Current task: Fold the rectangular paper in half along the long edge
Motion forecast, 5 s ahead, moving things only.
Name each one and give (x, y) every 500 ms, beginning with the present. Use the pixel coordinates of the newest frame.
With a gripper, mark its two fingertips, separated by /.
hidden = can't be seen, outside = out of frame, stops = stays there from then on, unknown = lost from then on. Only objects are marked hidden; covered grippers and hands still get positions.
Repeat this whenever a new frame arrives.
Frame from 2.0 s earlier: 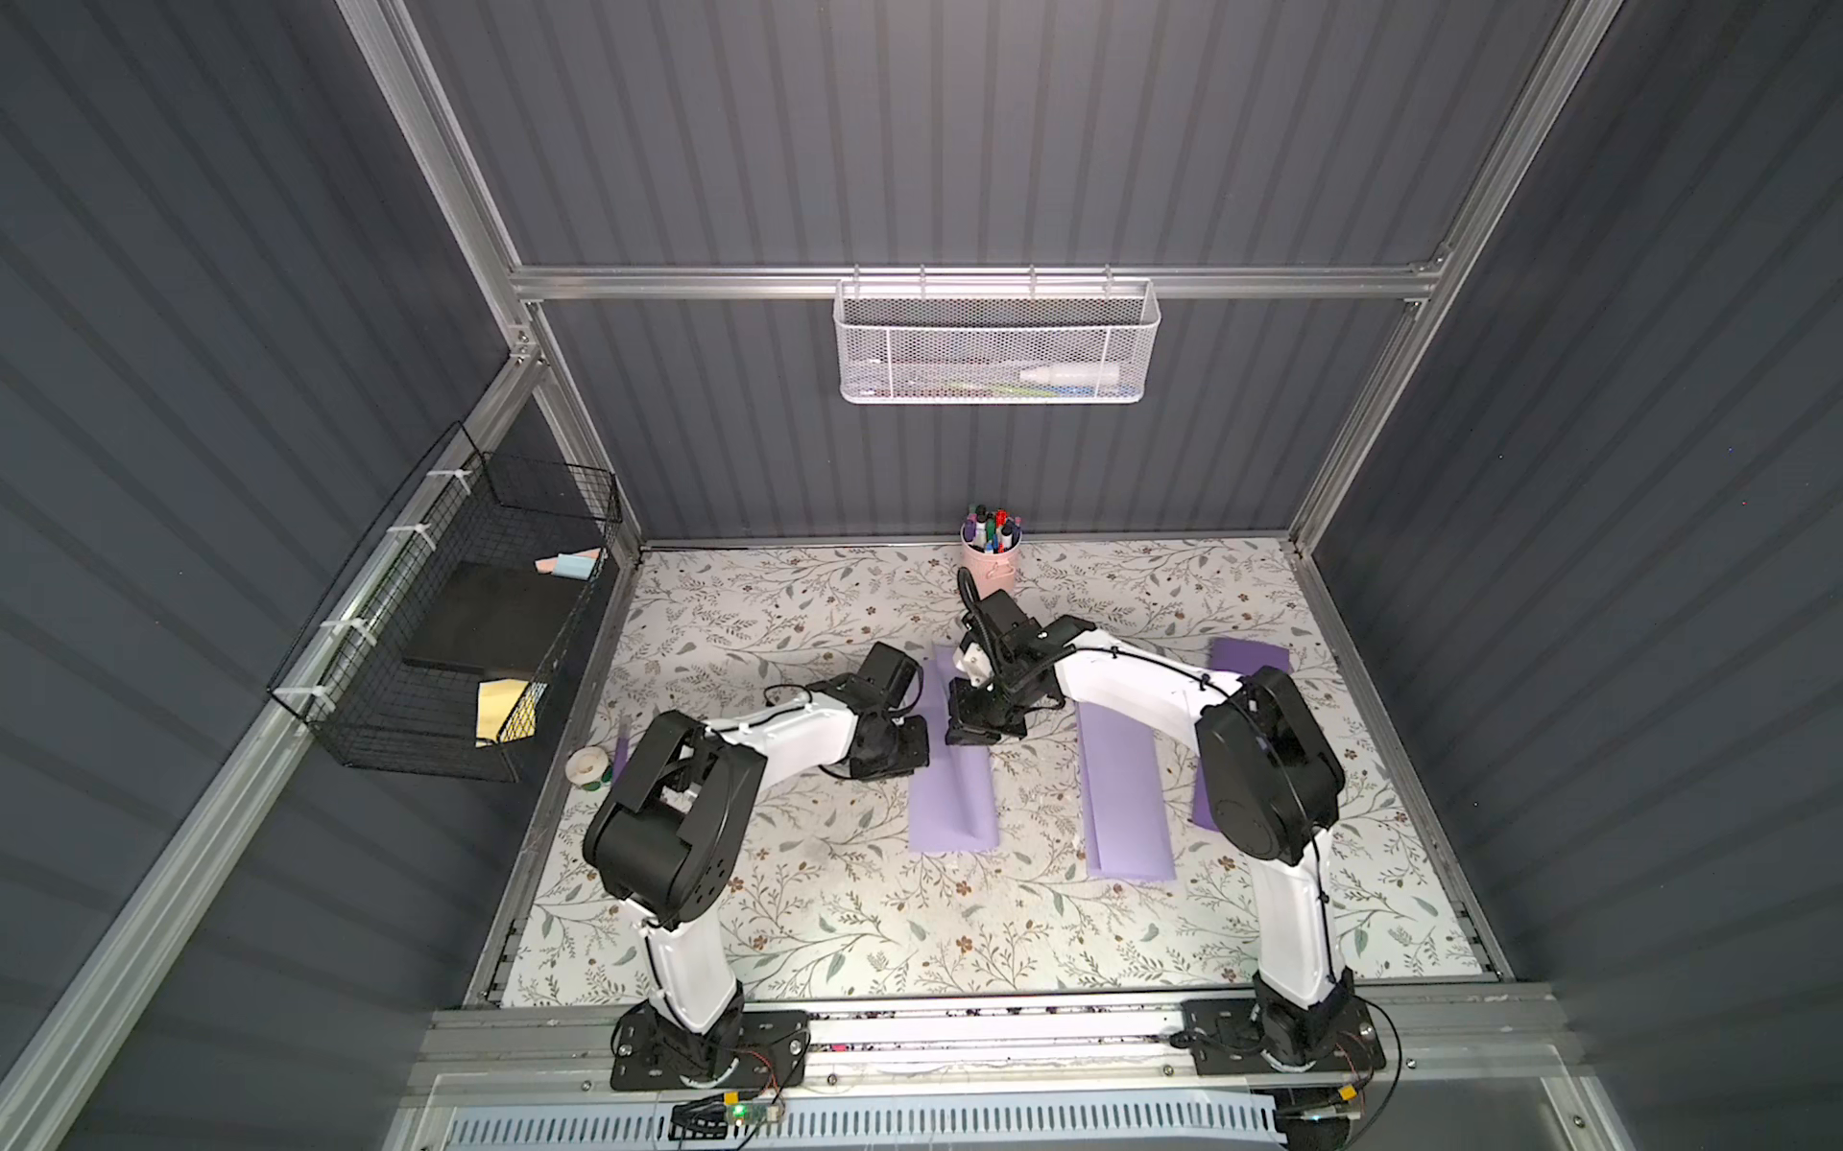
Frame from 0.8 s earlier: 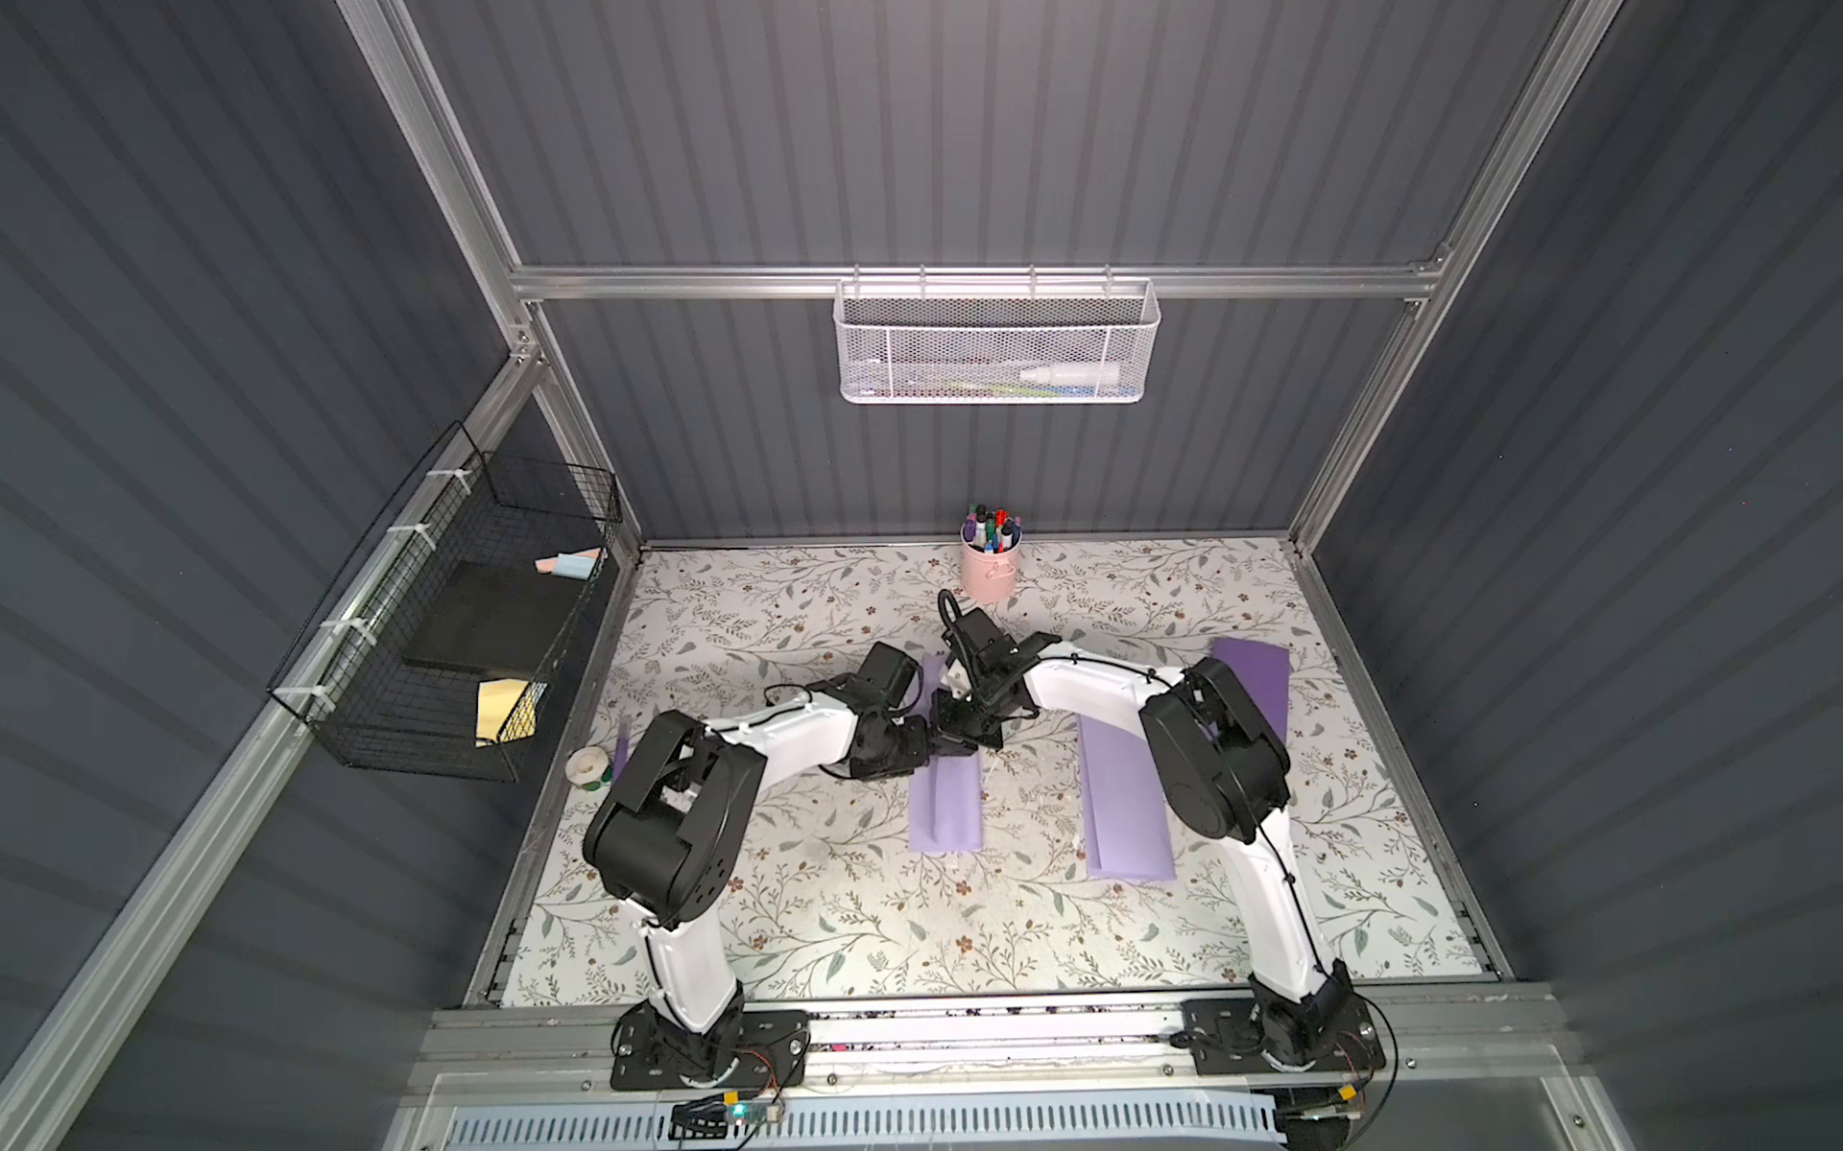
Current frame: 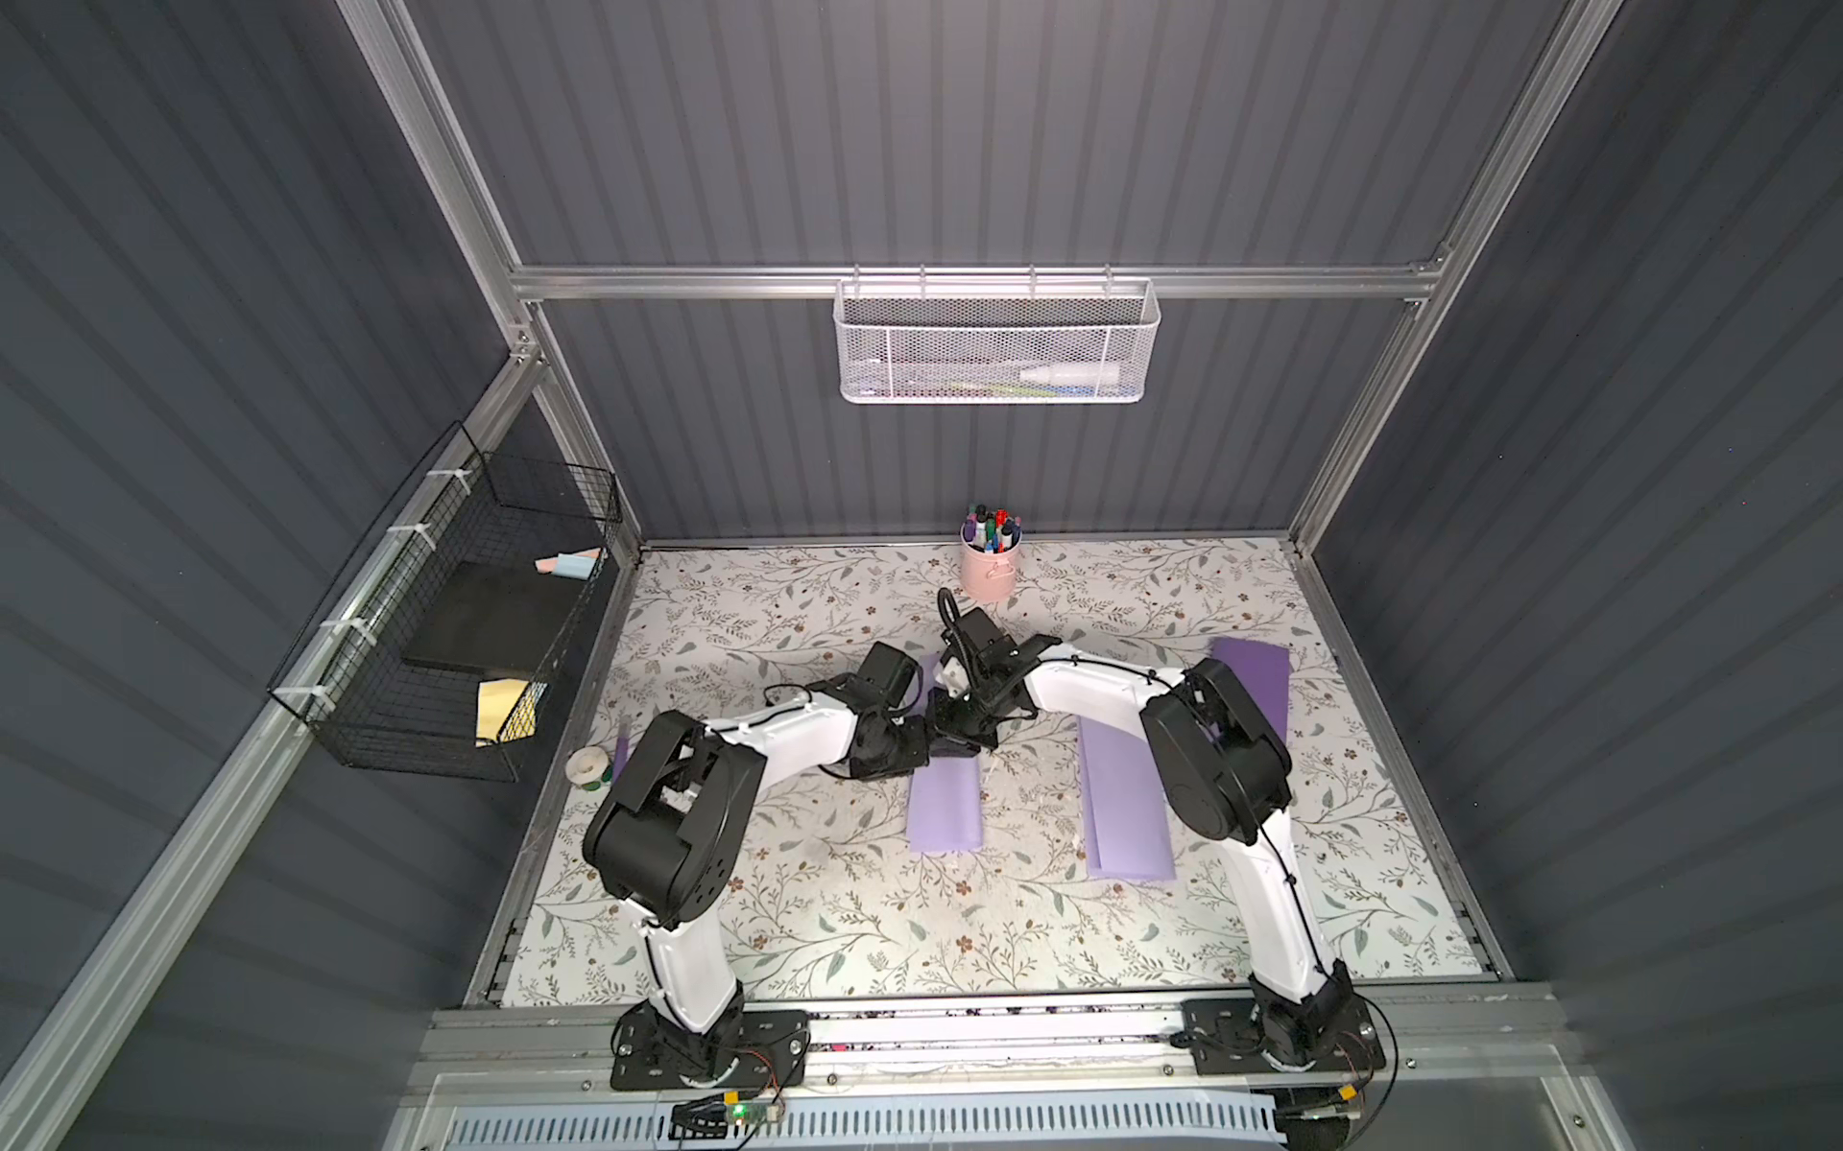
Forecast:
left gripper: (930, 760)/(927, 748) (895, 749)/(892, 737) (909, 728)/(906, 716) (918, 719)/(915, 708) (914, 731)/(911, 719) (922, 738)/(919, 727) (926, 740)/(923, 728) (927, 740)/(924, 728) (932, 736)/(928, 724) stops
right gripper: (930, 751)/(927, 742) (914, 754)/(914, 745) (917, 760)/(915, 751) (916, 765)/(916, 756) (916, 765)/(916, 757) (916, 765)/(916, 757) (959, 735)/(952, 722) (997, 716)/(983, 699) (982, 726)/(966, 709) (969, 719)/(953, 702) (964, 719)/(945, 705)

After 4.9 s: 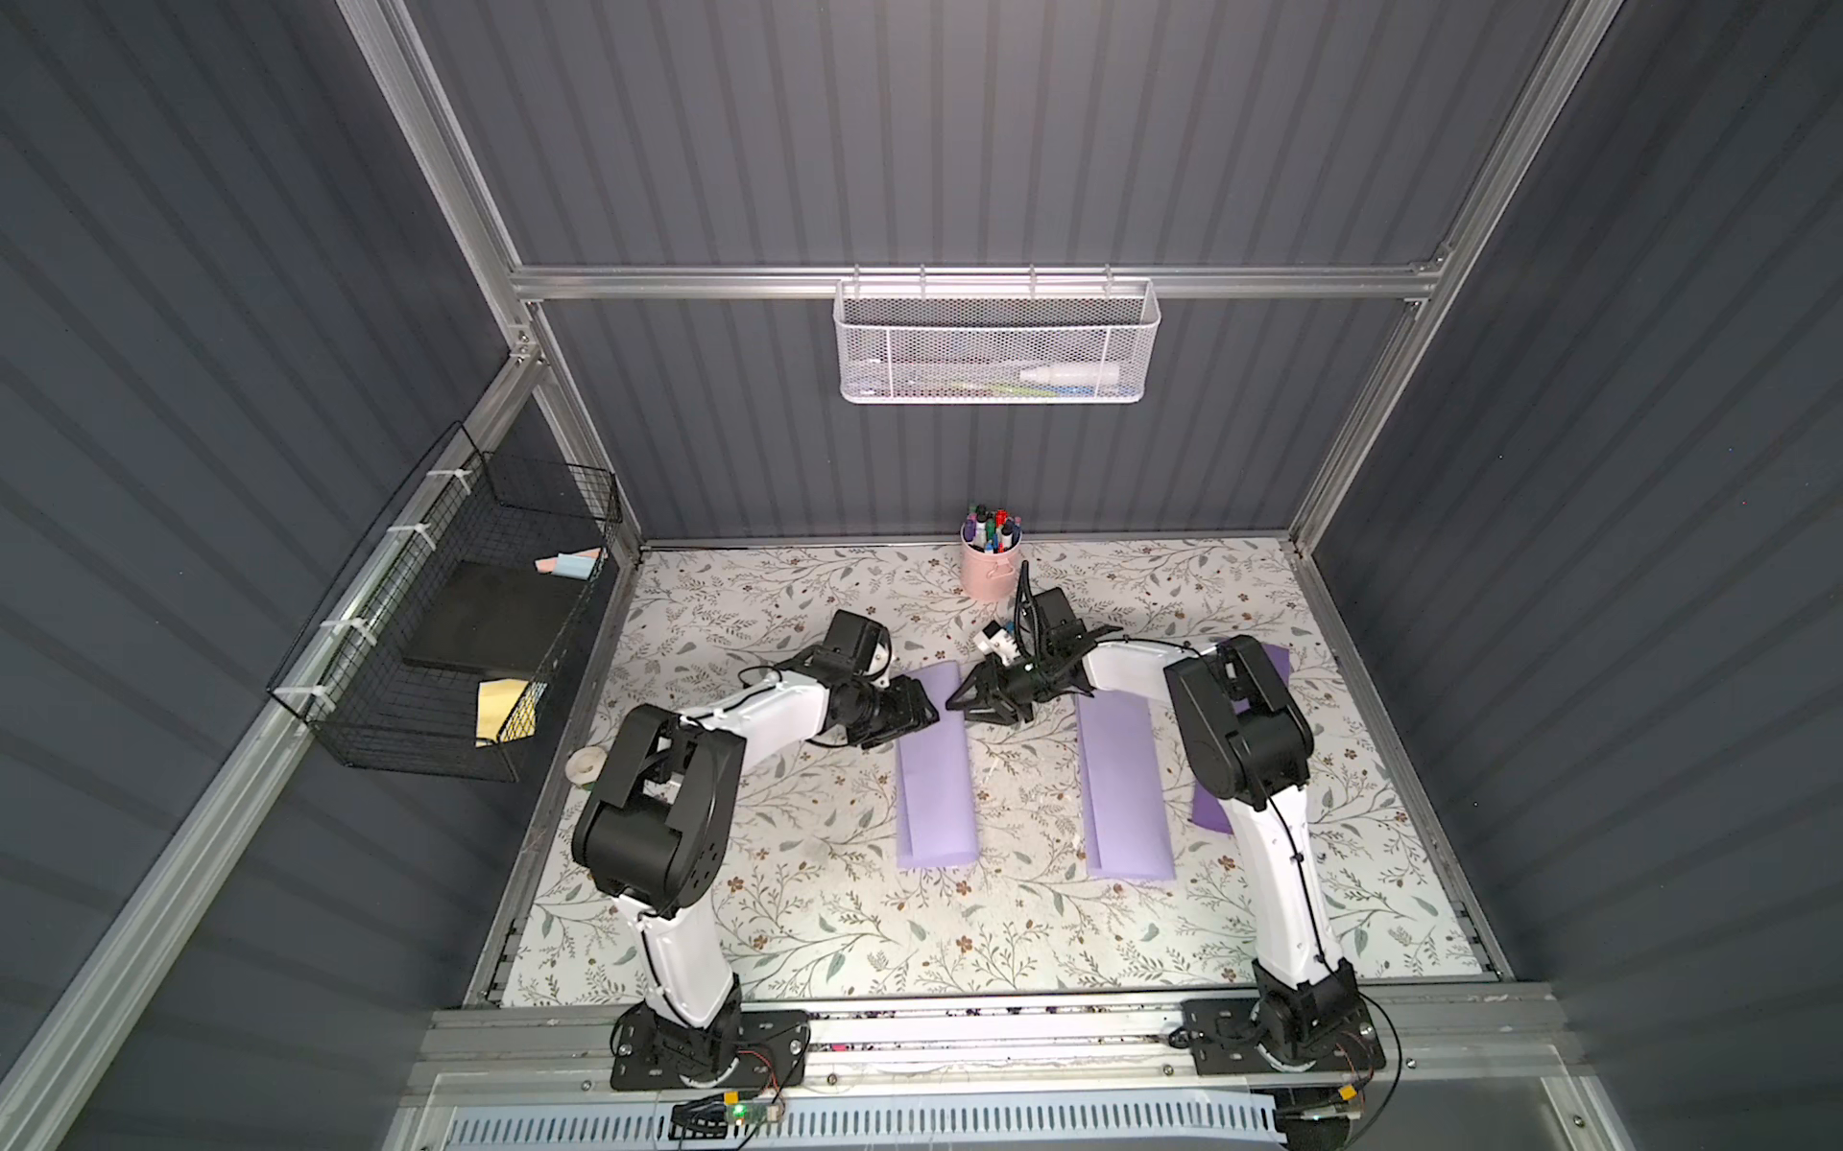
left gripper: (939, 722)/(933, 711) (936, 722)/(930, 711) (936, 722)/(930, 711) (936, 721)/(930, 711) (936, 722)/(930, 712) (933, 728)/(927, 717) (926, 742)/(920, 730) (928, 756)/(922, 744) (927, 760)/(921, 748) (921, 758)/(917, 748) (911, 751)/(908, 741)

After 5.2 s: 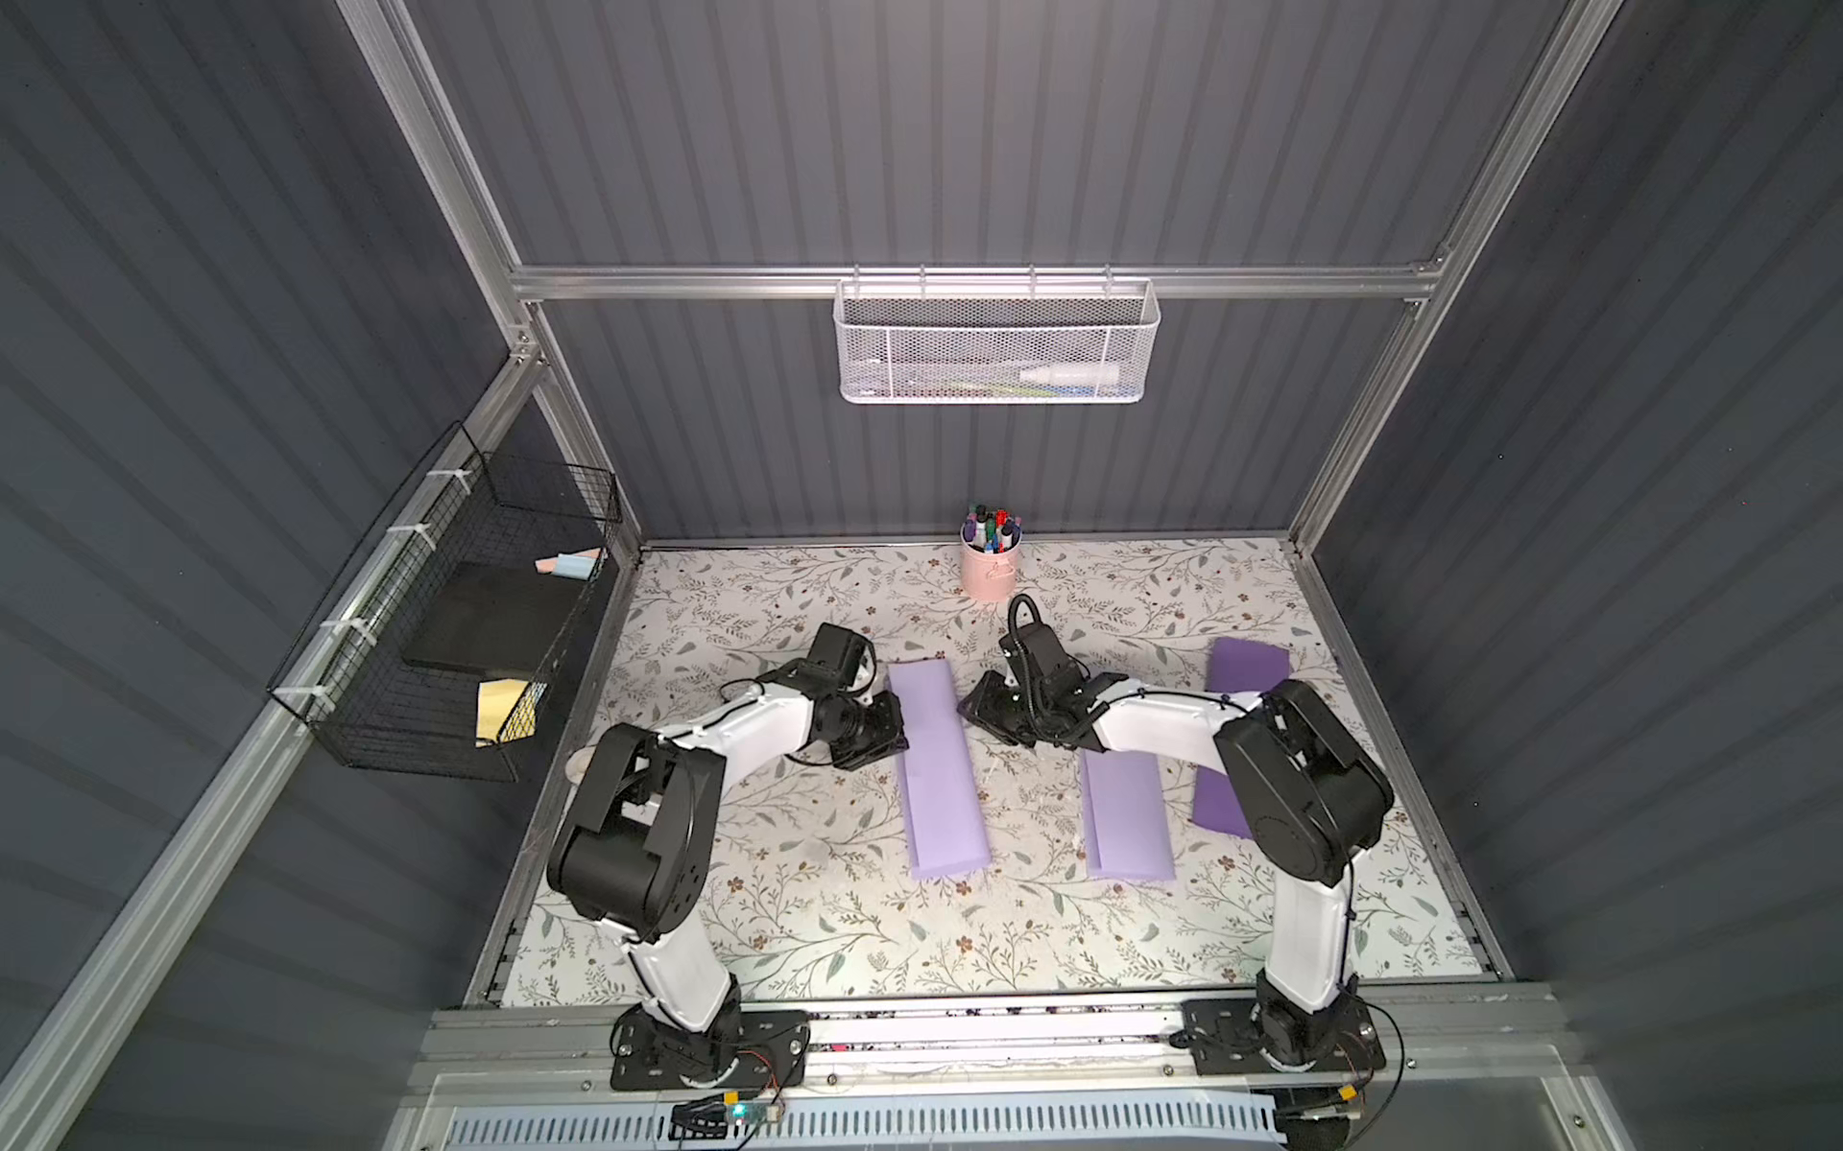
right gripper: (968, 719)/(956, 708) (947, 734)/(939, 725) (945, 748)/(939, 740) (949, 750)/(943, 742) (945, 749)/(940, 741) (949, 756)/(944, 747) (946, 754)/(942, 748) (945, 754)/(942, 748) (946, 754)/(943, 747) (959, 750)/(956, 741) (981, 738)/(975, 730)

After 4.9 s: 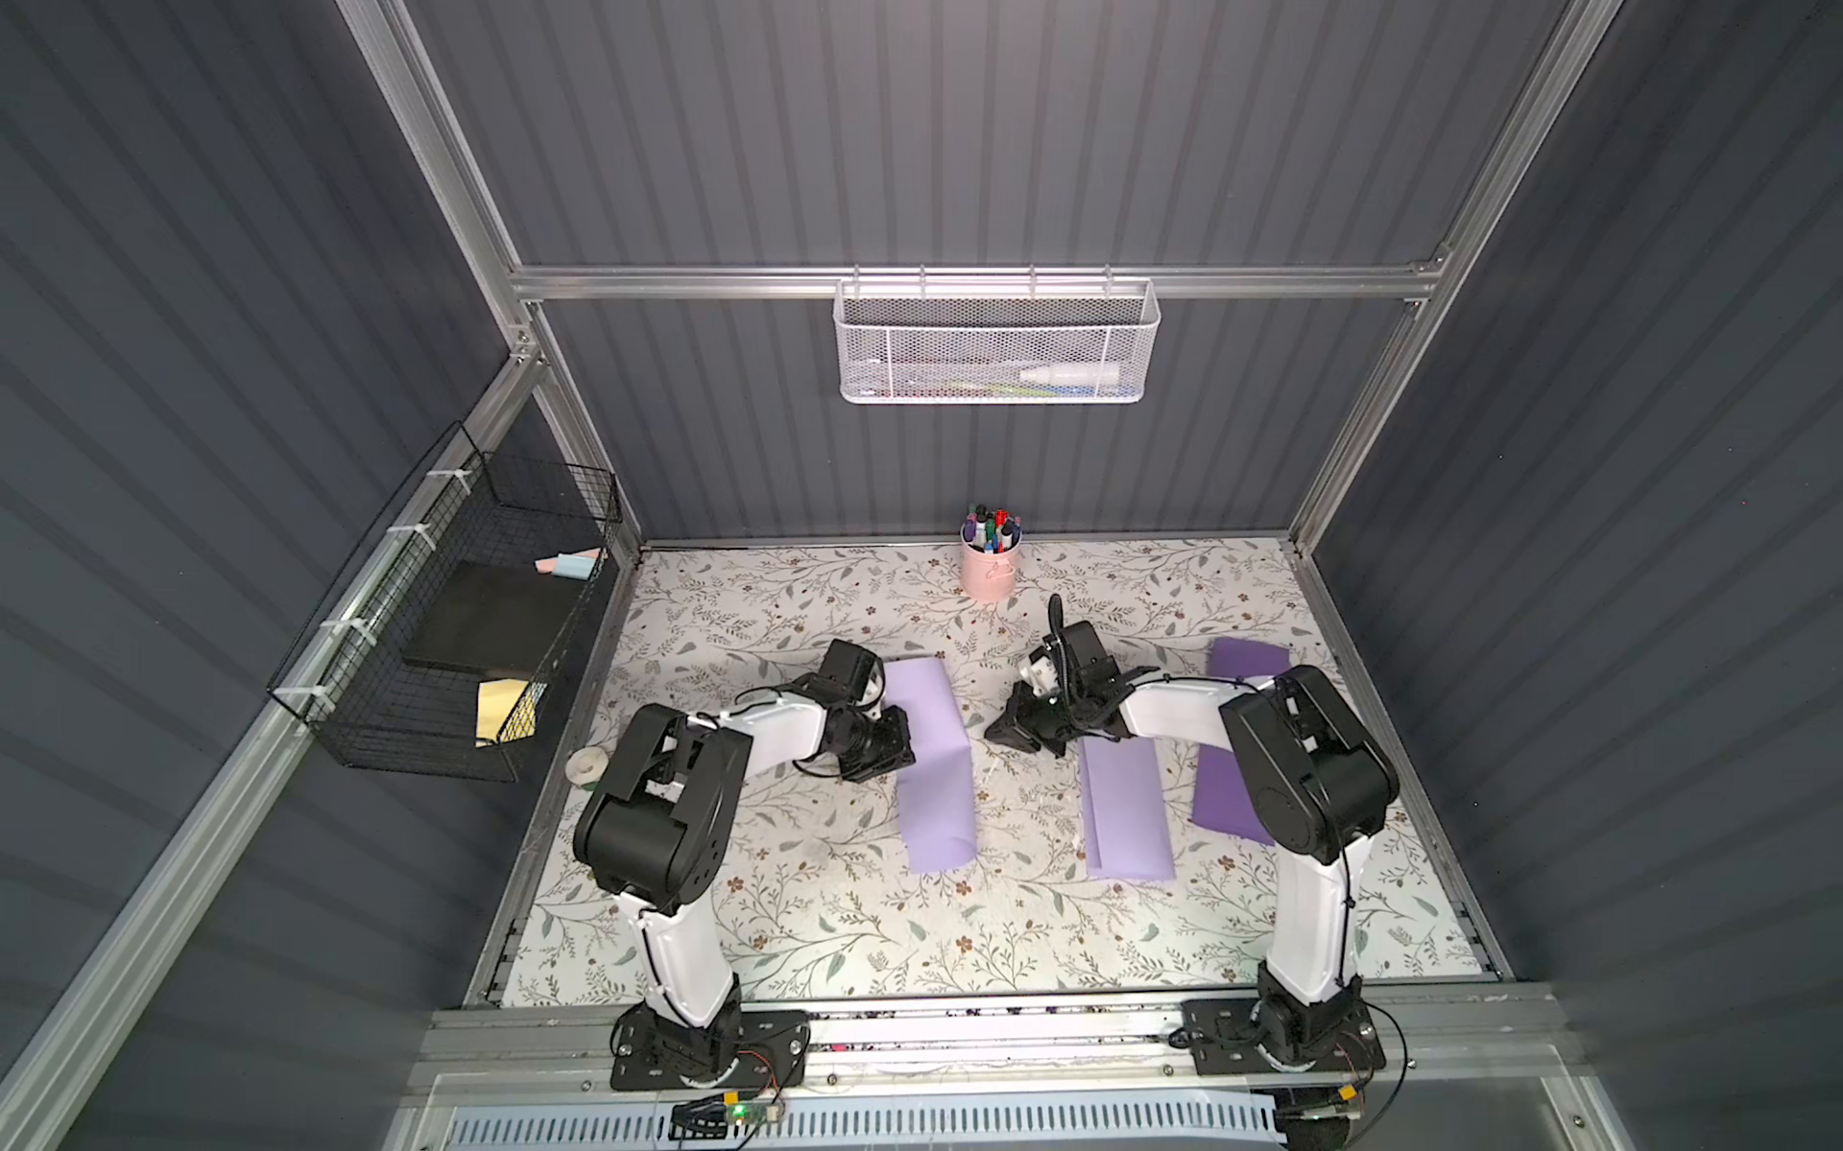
right gripper: (988, 740)/(982, 731) (953, 731)/(947, 725) (960, 722)/(955, 716) (968, 714)/(962, 706) (959, 699)/(955, 691) (959, 689)/(955, 681) (969, 685)/(965, 679) (930, 688)/(927, 679) (956, 691)/(950, 682) (994, 676)/(988, 668) (962, 755)/(959, 747)

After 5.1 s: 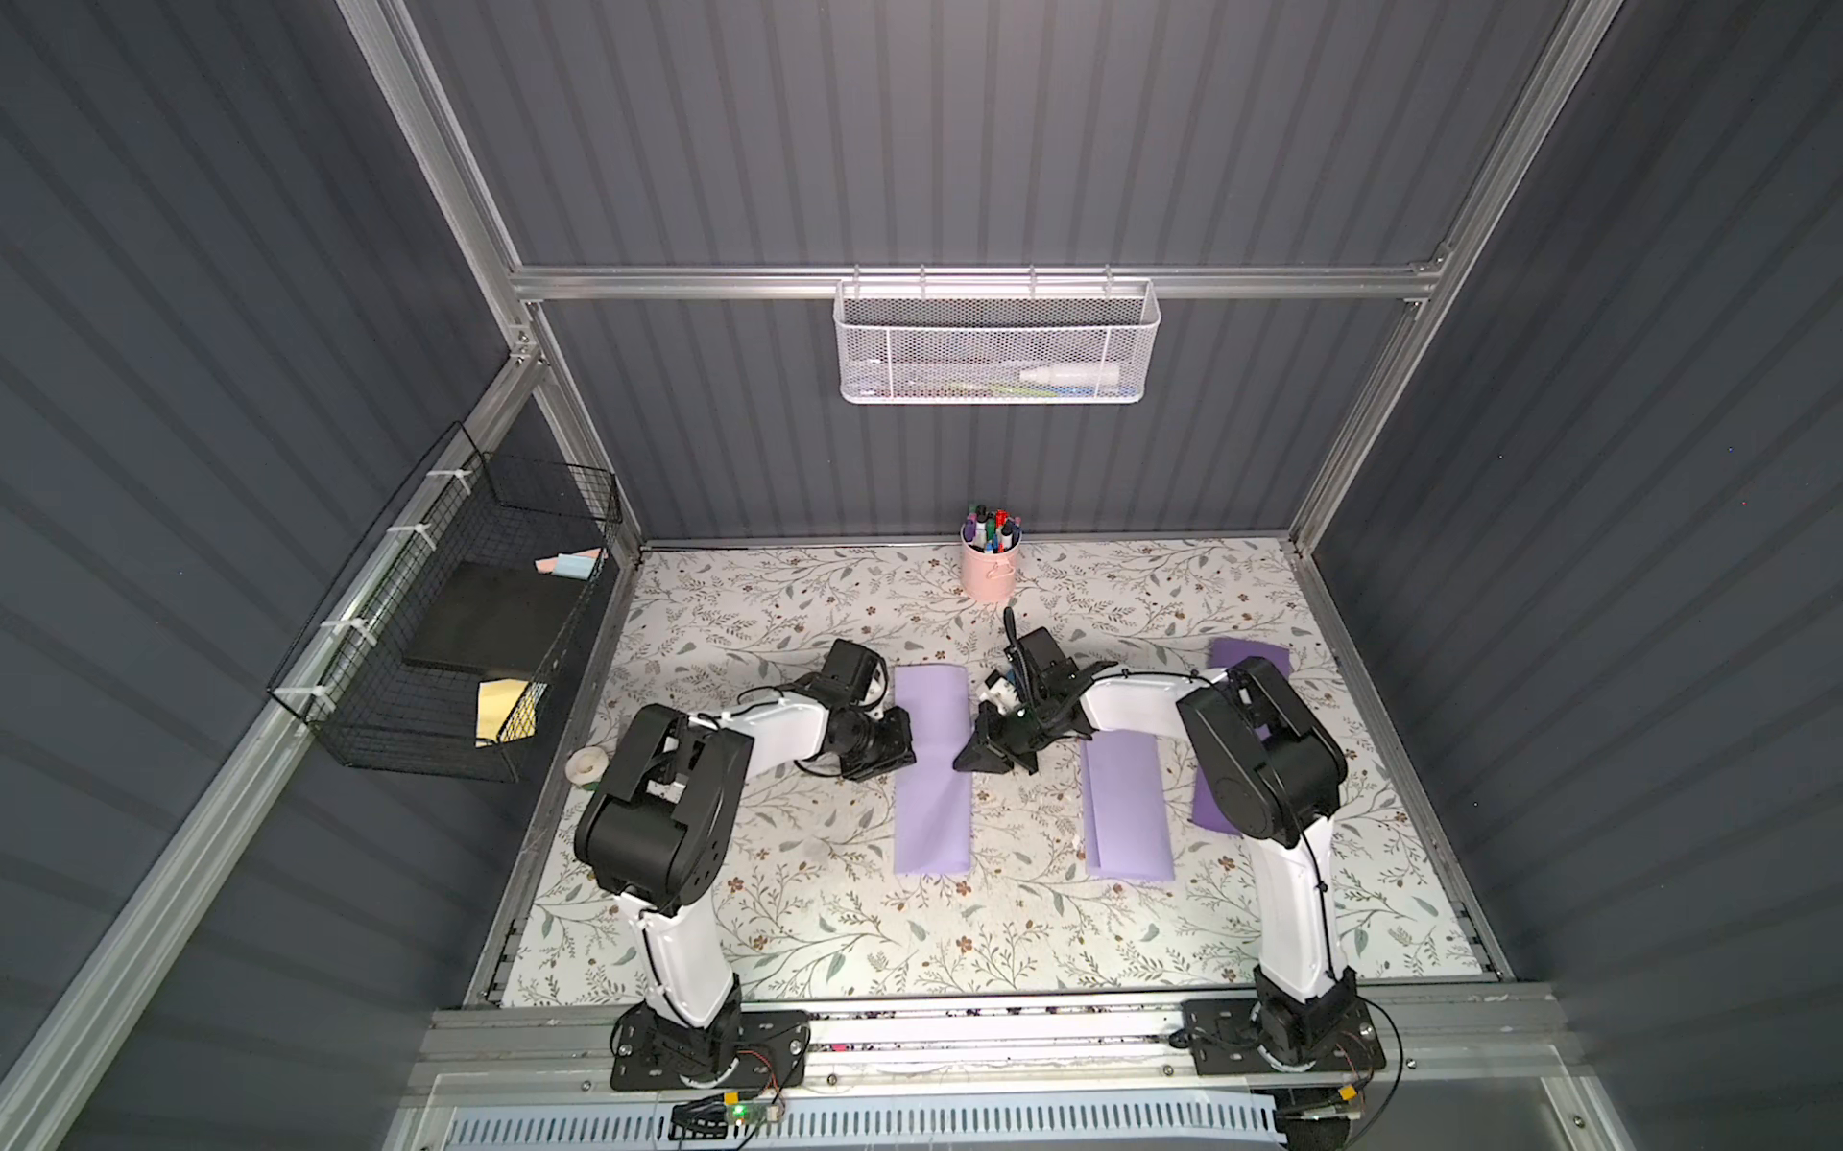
right gripper: (956, 771)/(953, 763) (985, 793)/(980, 787) (963, 806)/(960, 798) (960, 823)/(957, 817) (955, 823)/(952, 815) (989, 863)/(984, 854) (964, 850)/(958, 842) (980, 880)/(974, 874) (981, 878)/(968, 867) (968, 855)/(945, 837) (962, 855)/(953, 843)

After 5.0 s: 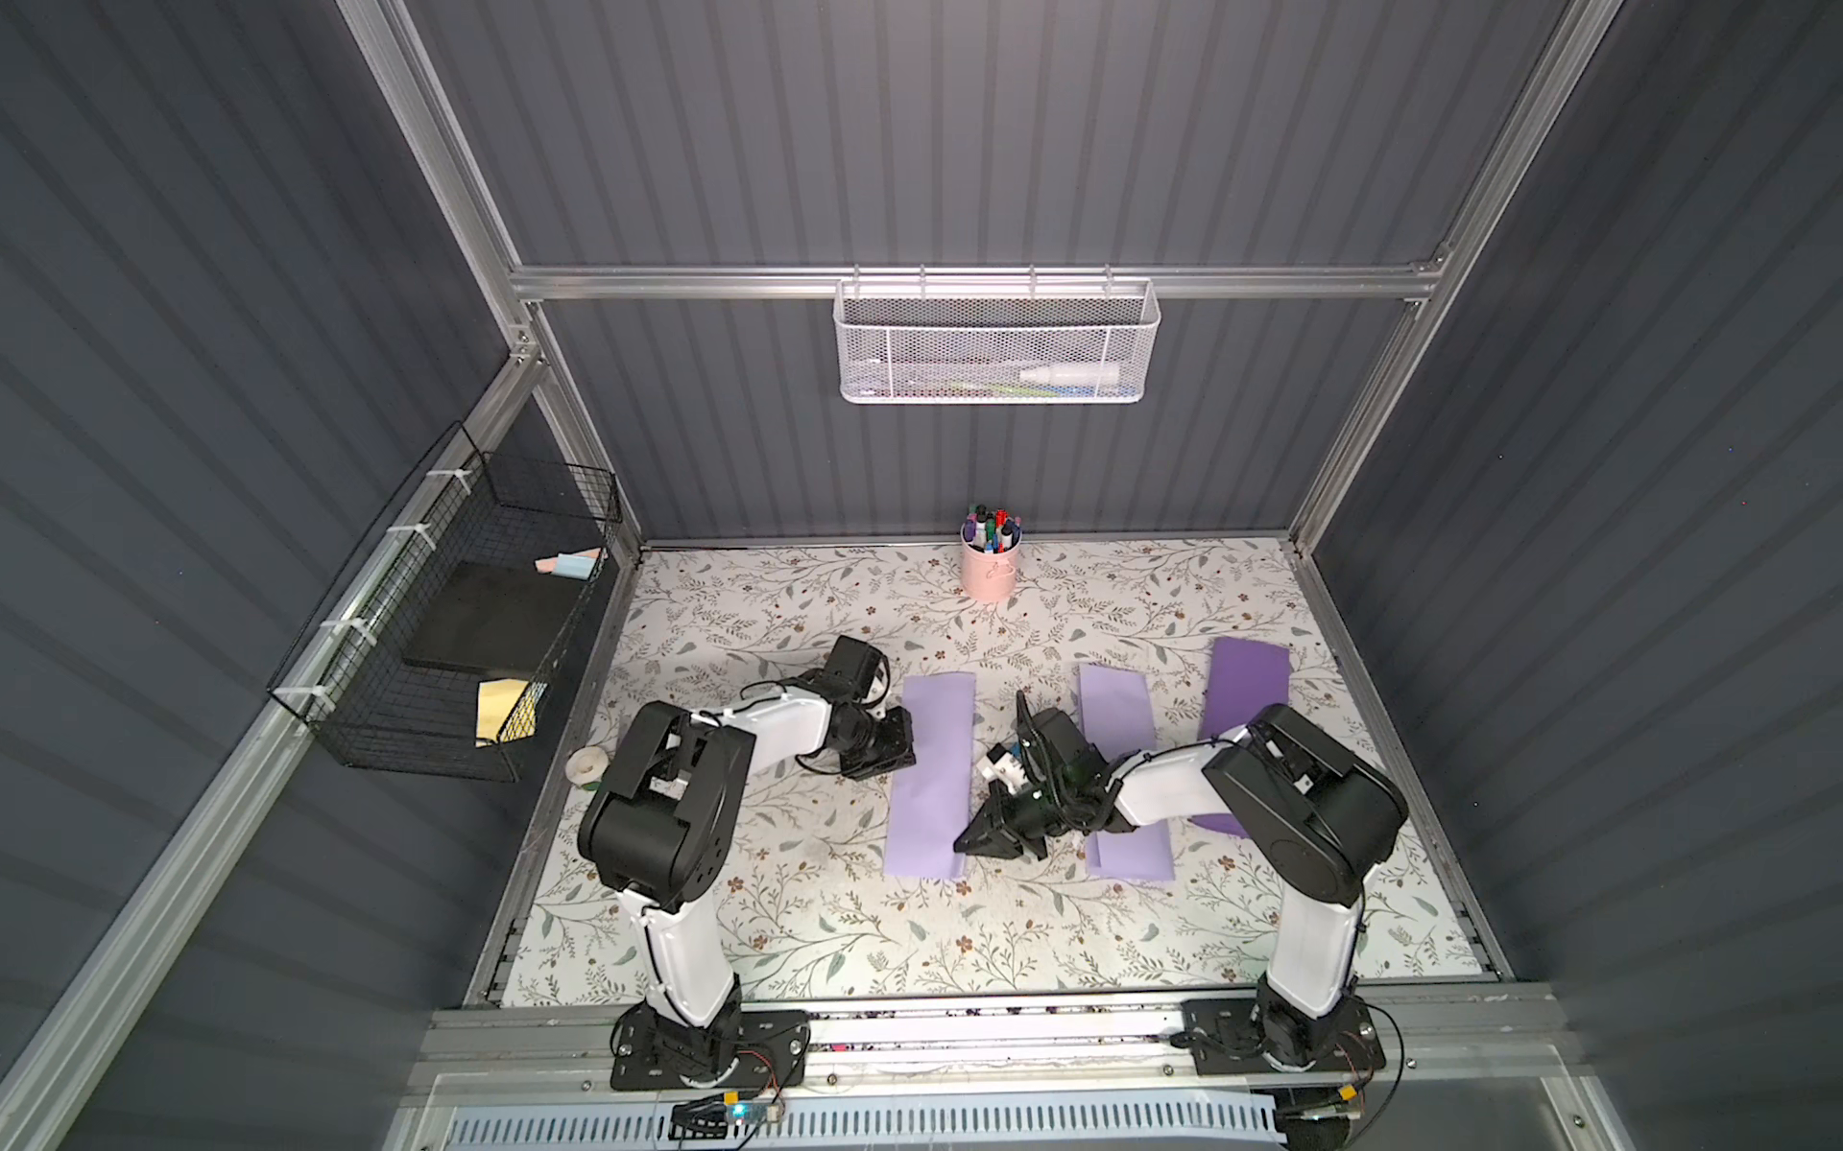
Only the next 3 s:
left gripper: (916, 763)/(913, 751) (916, 763)/(913, 751) (915, 758)/(912, 747) (901, 717)/(895, 706) (838, 636)/(827, 630) (799, 700)/(788, 694) (786, 740)/(775, 734)
right gripper: (962, 855)/(953, 843) (971, 811)/(950, 794) (971, 779)/(958, 770) (1025, 700)/(1001, 680) (1210, 692)/(1219, 653) (1212, 727)/(1223, 694) (1195, 722)/(1207, 691)

